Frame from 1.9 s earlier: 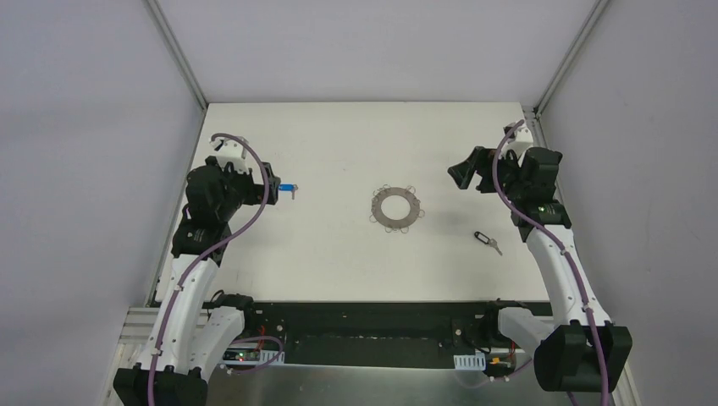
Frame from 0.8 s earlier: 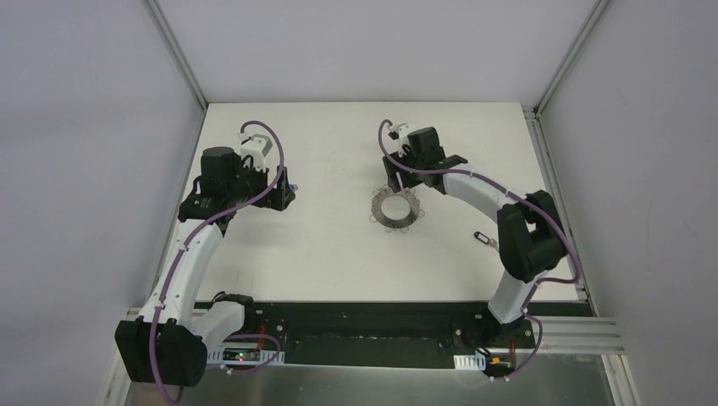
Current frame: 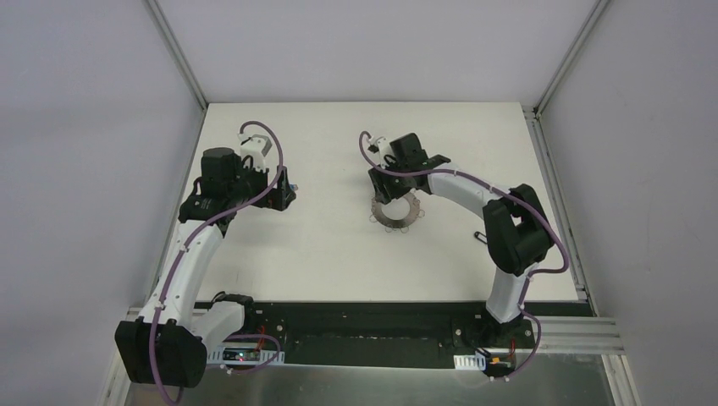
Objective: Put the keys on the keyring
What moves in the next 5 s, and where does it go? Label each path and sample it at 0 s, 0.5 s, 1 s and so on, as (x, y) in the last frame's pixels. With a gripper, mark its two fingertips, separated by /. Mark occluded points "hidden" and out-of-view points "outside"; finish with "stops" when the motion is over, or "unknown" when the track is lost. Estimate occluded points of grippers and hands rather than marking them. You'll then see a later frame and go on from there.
robot's right gripper: (377, 199)/(389, 191) (370, 211)/(380, 206) (368, 209)/(376, 205) (363, 203)/(371, 200) (365, 206)/(373, 201) (367, 208)/(376, 201) (386, 227)/(395, 219) (385, 227)/(393, 220) (384, 227)/(389, 223) (388, 224)/(388, 224) (392, 212)/(392, 212)

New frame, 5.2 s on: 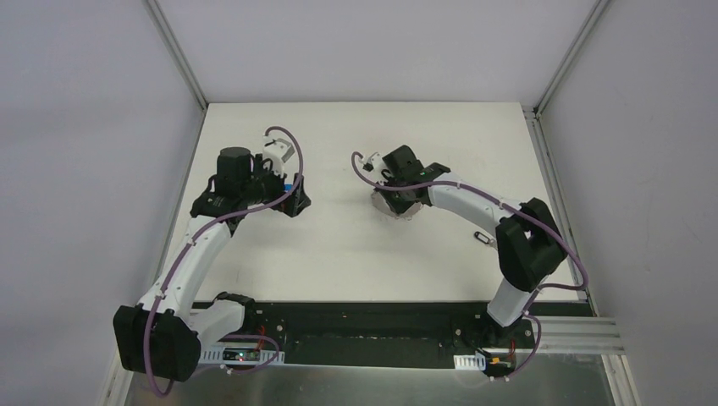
metal disc with keyrings: (396, 200) (391, 207) (383, 221) (381, 215) stops
robot's left gripper: (284, 184)/(310, 200) (332, 166)/(350, 186) (374, 171)/(383, 192) (374, 181)/(380, 202) (322, 180)/(337, 203) (312, 193)/(328, 217) stops
robot's right gripper: (393, 208)/(393, 208) (389, 188)/(389, 188) (387, 198)/(387, 198) (392, 200)/(392, 200) (379, 199)/(390, 189) (385, 186)/(394, 180) (376, 186)/(384, 181) (374, 193)/(382, 188) (377, 193)/(380, 190) (380, 190)/(380, 190) (381, 187)/(381, 187)

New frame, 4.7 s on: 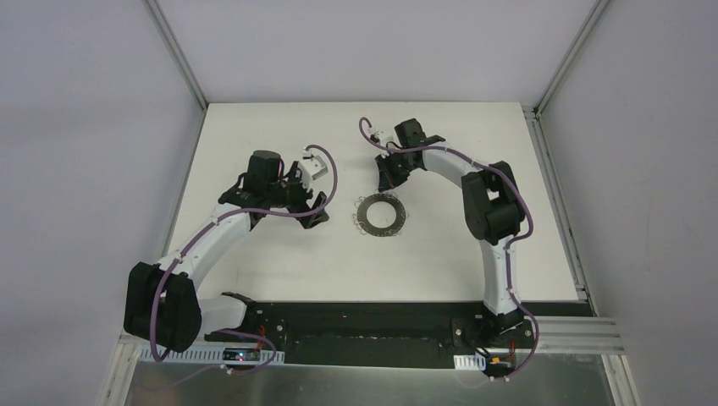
robot's left gripper: (313, 193)/(329, 216) (317, 185)/(333, 205) (346, 165)/(356, 182) (365, 177)/(367, 191) (367, 180)/(368, 190) (369, 182)/(369, 192) (334, 187)/(341, 201) (313, 198)/(323, 213) (307, 202)/(317, 218) stops
robot's right gripper: (381, 189)/(381, 189) (379, 184)/(379, 184) (374, 182)/(374, 182) (371, 187)/(371, 187) (371, 189)/(371, 189) (372, 189)/(372, 189) (363, 199)/(374, 191) (354, 203)/(362, 191) (355, 212)/(360, 200) (364, 217)/(370, 206) (387, 211)/(396, 202)

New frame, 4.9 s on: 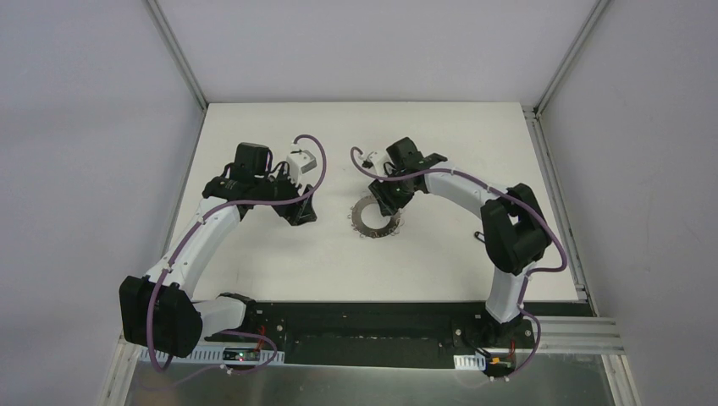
metal disc with keyrings: (376, 216) (376, 216) (376, 216) (376, 216) (373, 208) (378, 195) (378, 192) (366, 193) (374, 195) (374, 196) (369, 203)
robot's left gripper: (302, 199)/(317, 216) (303, 200)/(317, 216) (303, 200)/(317, 216) (303, 200)/(317, 216) (312, 191)/(325, 206) (355, 168)/(362, 184) (373, 163)/(377, 173) (379, 164)/(380, 169) (379, 167)/(380, 172) (379, 171)/(379, 172) (373, 176)/(374, 177)
robot's right gripper: (384, 213)/(392, 205) (400, 204)/(409, 198) (398, 208)/(404, 206) (402, 209)/(402, 208) (396, 194)/(396, 194) (386, 174)/(386, 174) (380, 172)/(380, 172) (379, 171)/(379, 171) (379, 170)/(379, 170) (380, 173)/(380, 173) (378, 182)/(379, 179)

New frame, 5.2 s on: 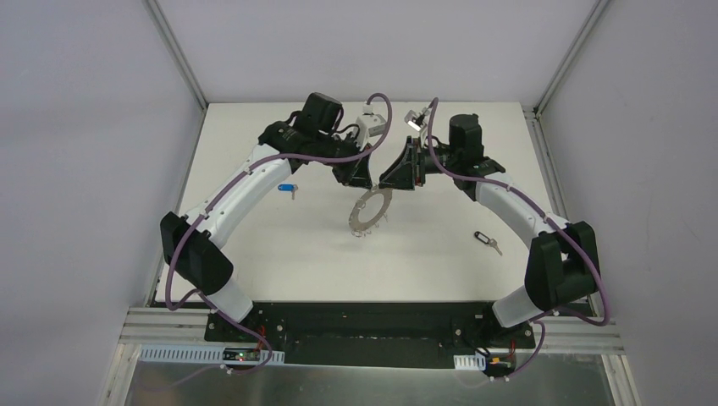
metal disc with keyrings: (370, 209) (373, 210) (371, 208) (371, 209) (372, 210) (378, 210) (381, 206) (384, 202) stops
robot's left gripper: (373, 183)/(374, 184) (373, 186)/(374, 187) (374, 187)/(375, 188) (374, 187)/(375, 189) (374, 190)/(375, 191) (379, 186)/(380, 187) (384, 182)/(385, 182) (387, 179)/(388, 179) stops
robot's right gripper: (379, 185)/(379, 179) (376, 187)/(376, 182) (374, 187)/(374, 187) (374, 188)/(374, 187) (374, 190)/(374, 190) (378, 185)/(378, 185) (385, 180)/(386, 177) (395, 176)/(396, 173) (394, 183)/(395, 181) stops

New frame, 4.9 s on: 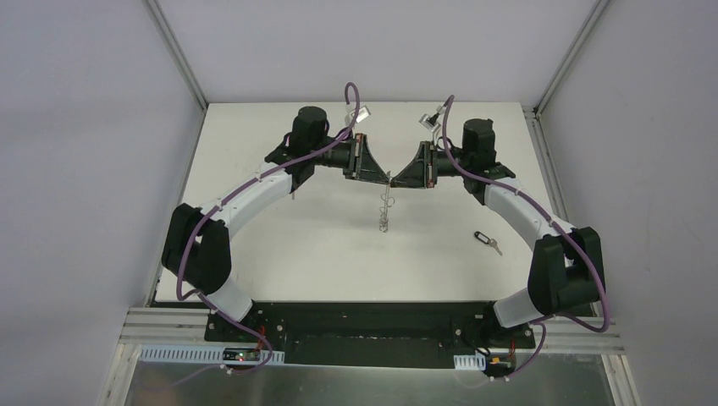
metal disc with keyrings: (386, 201) (386, 197) (383, 208) (389, 213) (386, 215) (387, 217) (388, 216) (393, 213) (388, 213) (383, 208) (380, 207)
robot's left gripper: (390, 177)/(390, 177) (387, 178)/(388, 178) (382, 166)/(385, 174) (390, 186)/(391, 194) (393, 192)/(394, 195) (392, 195)/(392, 199) (394, 194)/(394, 196) (397, 189)/(398, 190) (395, 183)/(396, 184) (388, 179)/(390, 180) (386, 179)/(388, 179)
robot's right gripper: (390, 183)/(390, 183) (390, 182)/(390, 182) (392, 190)/(392, 190) (392, 199)/(392, 199) (392, 201)/(392, 201) (392, 203)/(392, 203) (394, 201)/(394, 200) (398, 205)/(401, 199) (401, 200)/(401, 200) (395, 195)/(395, 195) (391, 192)/(391, 192)

